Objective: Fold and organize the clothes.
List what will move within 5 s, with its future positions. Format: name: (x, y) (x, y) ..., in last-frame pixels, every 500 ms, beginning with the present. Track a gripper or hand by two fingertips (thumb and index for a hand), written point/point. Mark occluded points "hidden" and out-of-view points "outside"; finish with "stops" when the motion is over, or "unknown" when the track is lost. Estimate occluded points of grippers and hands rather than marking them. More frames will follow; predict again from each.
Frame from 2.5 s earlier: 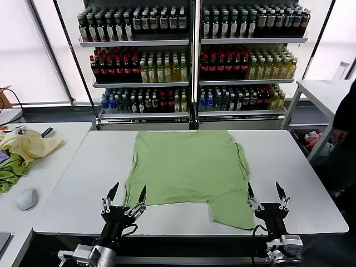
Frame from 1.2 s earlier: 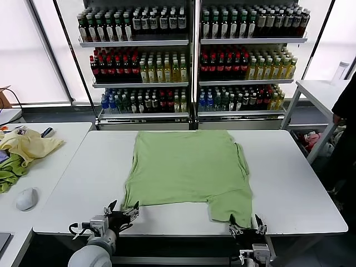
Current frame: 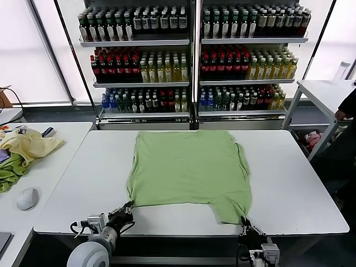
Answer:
green shirt: (190, 171) (190, 165) (189, 159) (189, 157) (189, 157) (189, 157) (189, 157) (191, 161) (190, 178) (188, 188) (188, 190)
human hand: (339, 118)/(336, 120) (340, 118)/(337, 118) (341, 118)/(338, 116) (343, 117)/(340, 116) (345, 115)/(342, 117) (344, 115)/(340, 116) (343, 116)/(339, 115) (345, 115)/(341, 116) stops
robot's left gripper: (131, 204)/(133, 204) (131, 186)/(133, 185) (131, 168)/(133, 168) (136, 163)/(137, 163) (127, 167)/(138, 166) (125, 173)/(142, 173) (132, 176)/(137, 175) (132, 179)/(133, 179) (125, 199)/(127, 199) (109, 207)/(118, 208) (105, 185)/(127, 186)
robot's right gripper: (246, 213)/(244, 213) (248, 191)/(246, 191) (244, 167)/(242, 167) (236, 158)/(234, 159) (249, 164)/(235, 167) (254, 174)/(235, 175) (243, 176)/(236, 177) (245, 183)/(243, 183) (251, 202)/(248, 202) (264, 198)/(250, 200) (255, 170)/(233, 173)

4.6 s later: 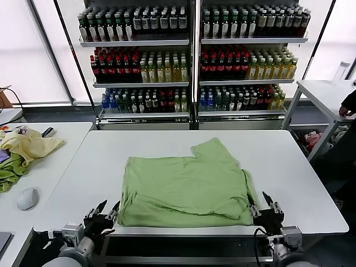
green shirt: (188, 190) (188, 190) (188, 190) (188, 190) (188, 189) (188, 189) (188, 190) (188, 194) (188, 198) stops
human hand: (344, 115)/(340, 116) (344, 112)/(339, 114) (347, 107)/(337, 116) (351, 104)/(338, 124) (351, 107)/(341, 129) (349, 113)/(342, 126) (344, 118)/(341, 120) (344, 117)/(341, 119) (344, 117)/(341, 118) (343, 116)/(340, 117) (341, 116)/(338, 117)
robot's left gripper: (106, 205)/(118, 205) (109, 180)/(130, 180) (120, 160)/(139, 161) (120, 161)/(138, 161) (124, 165)/(137, 165) (134, 167)/(136, 167) (135, 163)/(136, 163) (129, 158)/(130, 158) (129, 176)/(130, 176) (130, 185)/(133, 185) (118, 187)/(133, 187)
robot's right gripper: (266, 193)/(249, 195) (250, 165)/(229, 167) (238, 147)/(220, 149) (234, 144)/(217, 146) (226, 149)/(215, 150) (220, 150)/(219, 150) (220, 143)/(219, 143) (227, 145)/(226, 145) (235, 166)/(234, 166) (240, 180)/(236, 180) (250, 184)/(233, 184)

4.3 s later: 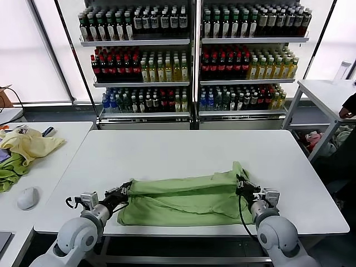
green shirt: (187, 200) (187, 200) (187, 201) (174, 198) (152, 195) (130, 191) (128, 190) (138, 191) (146, 191) stops
robot's left gripper: (130, 183)/(131, 183) (123, 184)/(133, 185) (116, 192)/(136, 191) (124, 197)/(131, 196) (117, 195)/(119, 194) (68, 175)/(70, 174) (90, 160)/(91, 160) (140, 167)/(141, 167) (162, 171)/(171, 170) (130, 173)/(149, 171) (112, 184)/(130, 180)
robot's right gripper: (239, 176)/(238, 176) (246, 182)/(234, 182) (255, 185)/(234, 185) (254, 182)/(233, 182) (255, 178)/(233, 178) (256, 175)/(234, 175) (256, 175)/(234, 176) (255, 175)/(234, 175) (255, 175)/(234, 176) (255, 176)/(234, 177) (258, 177)/(237, 177)

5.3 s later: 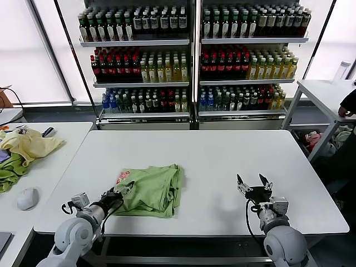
green shirt: (146, 191) (139, 188) (132, 185) (109, 176) (90, 168) (127, 173) (150, 174) (154, 174) (155, 174) (154, 174) (178, 168)
robot's left gripper: (117, 189)/(133, 185) (126, 187)/(131, 184) (123, 179)/(124, 179) (84, 162)/(85, 161) (84, 153)/(86, 153) (141, 168)/(143, 168) (171, 163)/(177, 166) (151, 153)/(171, 160) (106, 156)/(130, 159) (92, 161)/(118, 162) (92, 163)/(118, 164)
robot's right gripper: (261, 176)/(239, 177) (262, 177)/(240, 178) (263, 178)/(240, 178) (263, 177)/(240, 177) (261, 176)/(239, 176) (262, 176)/(240, 176) (262, 173)/(239, 173) (245, 170)/(223, 170) (204, 168)/(184, 168) (187, 172)/(175, 172) (198, 164)/(196, 164)

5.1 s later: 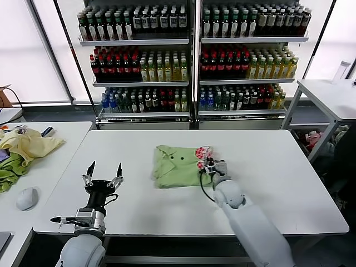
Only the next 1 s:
green shirt: (184, 166) (201, 164) (201, 164)
robot's left gripper: (92, 164)/(118, 165) (96, 167)/(122, 168) (103, 173)/(129, 175)
robot's right gripper: (205, 160)/(203, 161) (234, 150)/(227, 151) (262, 156)/(240, 158)

